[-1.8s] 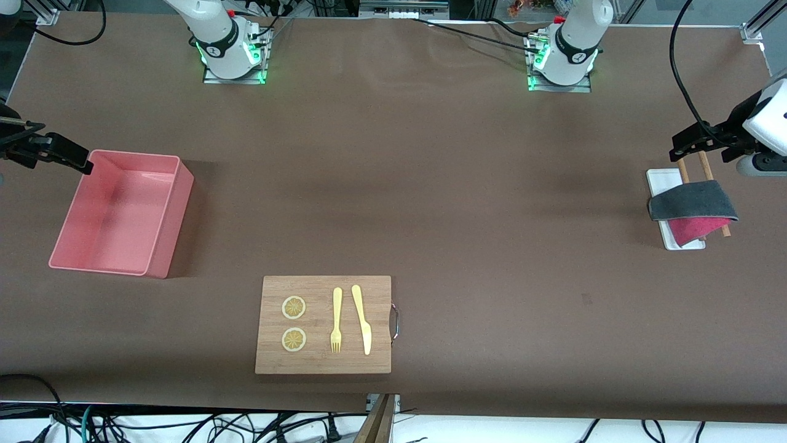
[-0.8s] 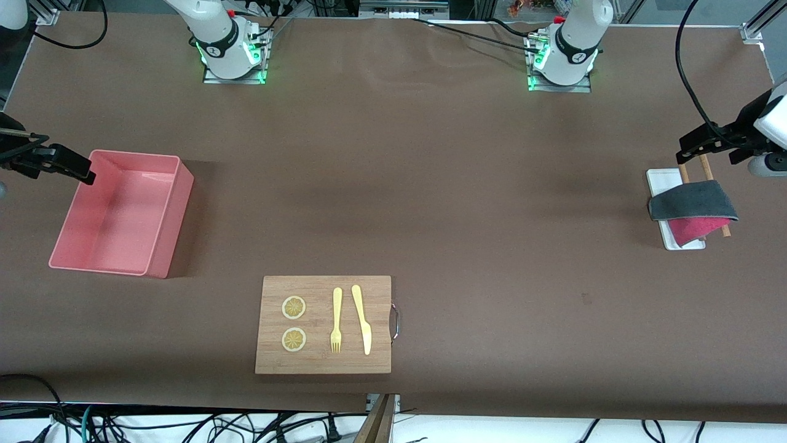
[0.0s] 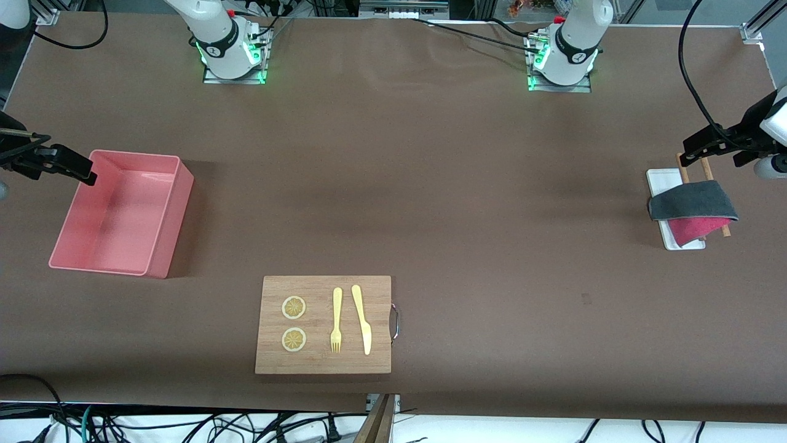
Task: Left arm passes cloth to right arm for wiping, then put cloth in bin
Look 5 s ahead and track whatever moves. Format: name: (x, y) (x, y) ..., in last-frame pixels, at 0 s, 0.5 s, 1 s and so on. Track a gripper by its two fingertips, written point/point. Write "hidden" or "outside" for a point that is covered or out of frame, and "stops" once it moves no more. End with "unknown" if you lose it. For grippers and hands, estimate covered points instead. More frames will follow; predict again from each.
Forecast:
robot's left gripper: (685, 162)/(734, 161) (686, 162)/(736, 162) (686, 162)/(736, 162) (686, 164)/(735, 163) (686, 164)/(735, 164) (684, 161)/(732, 160) (697, 185)/(743, 180) (720, 203)/(762, 203) (728, 204)/(764, 211) (717, 207)/(750, 215) (710, 208)/(739, 216)
robot's right gripper: (40, 175)/(91, 181) (38, 177)/(89, 183) (38, 177)/(89, 183) (38, 177)/(89, 183) (38, 177)/(89, 183) (38, 177)/(89, 183) (38, 177)/(89, 183) (38, 177)/(90, 183) (48, 181)/(98, 186) (53, 184)/(102, 189) (62, 187)/(110, 192)

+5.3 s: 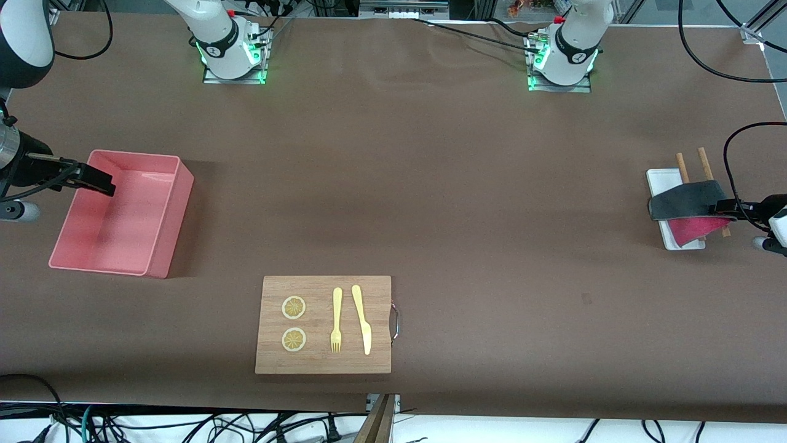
grey and pink cloth: (692, 209) (692, 209) (692, 210) (693, 213) (697, 215) (636, 203) (564, 189) (492, 175) (432, 171) (374, 168) (348, 169)
robot's left gripper: (712, 209)/(736, 215) (714, 210)/(733, 215) (718, 210)/(731, 213) (722, 211)/(729, 213) (731, 214)/(732, 214) (705, 206)/(706, 207) (596, 201)/(598, 201) (508, 176)/(510, 175) (443, 169)/(444, 168) (362, 167)/(363, 165) (360, 172)/(361, 170)
robot's right gripper: (62, 187)/(110, 191) (62, 186)/(110, 191) (64, 184)/(112, 189) (67, 184)/(115, 188) (83, 183)/(127, 189) (148, 193)/(187, 206) (198, 205)/(231, 225) (267, 221)/(291, 248) (308, 213)/(325, 245) (317, 193)/(334, 227) (313, 175)/(333, 208)

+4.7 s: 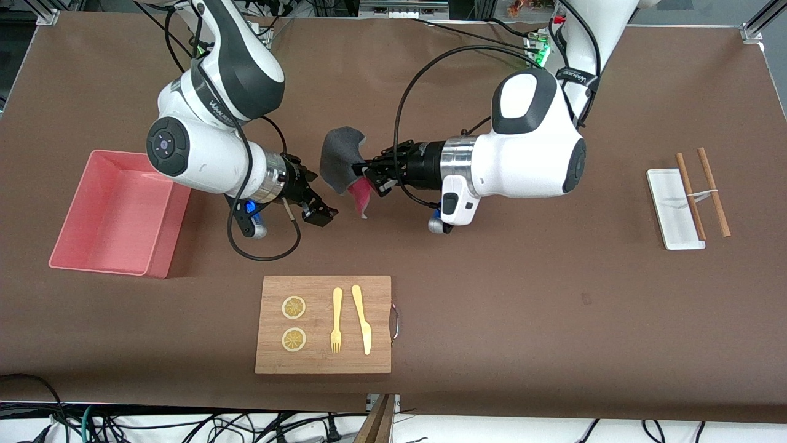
grey and pink cloth: (346, 166) (351, 171) (352, 171) (353, 171) (356, 171) (358, 175) (359, 187) (360, 198) (360, 205) (336, 208) (284, 217)
robot's left gripper: (355, 167)/(356, 165) (360, 172)/(361, 170) (361, 173)/(362, 171) (362, 174)/(363, 172) (362, 176)/(364, 172) (364, 181)/(370, 174) (395, 208)/(414, 176) (480, 219)/(501, 186) (587, 185)/(618, 164) (625, 148)/(669, 140) (618, 159)/(664, 156)
robot's right gripper: (314, 179)/(333, 213) (312, 172)/(333, 204) (310, 155)/(333, 187) (323, 153)/(340, 184) (338, 174)/(340, 177) (339, 178)/(339, 179) (337, 181)/(338, 182) (351, 184)/(352, 184) (349, 185)/(349, 185) (304, 206)/(304, 206) (236, 219)/(237, 219)

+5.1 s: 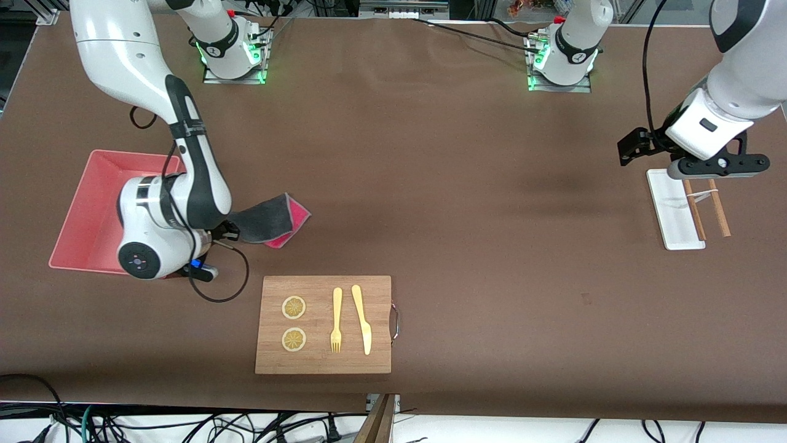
grey and pink cloth: (271, 220) (260, 224) (289, 222) (331, 223) (312, 225) (293, 226) (272, 227) (212, 204) (113, 176) (121, 186) (129, 197)
robot's left gripper: (624, 161)/(671, 159) (635, 164)/(683, 162) (654, 171)/(702, 167) (657, 175)/(707, 172) (642, 176)/(693, 174) (634, 174)/(685, 171) stops
robot's right gripper: (225, 220)/(226, 221) (225, 222)/(225, 222) (298, 218)/(299, 219) (360, 210)/(361, 211) (376, 210)/(377, 210) (311, 214)/(312, 214) (246, 218)/(247, 219) (184, 193)/(184, 193) (75, 163)/(76, 163) (43, 172)/(44, 172) (85, 187)/(86, 187)

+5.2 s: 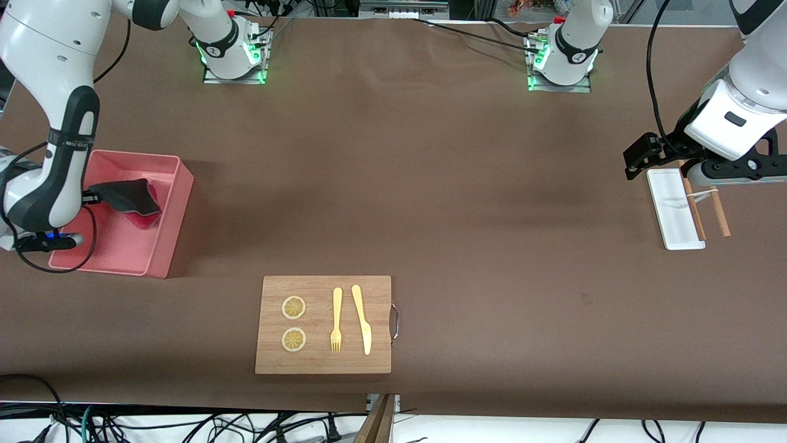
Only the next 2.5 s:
grey and pink cloth: (133, 201) (145, 205) stops
robot's right gripper: (96, 192)/(98, 192) (88, 200)/(115, 198) (71, 206)/(109, 203) (57, 189)/(100, 190) (49, 154)/(96, 153) (27, 127)/(77, 125)

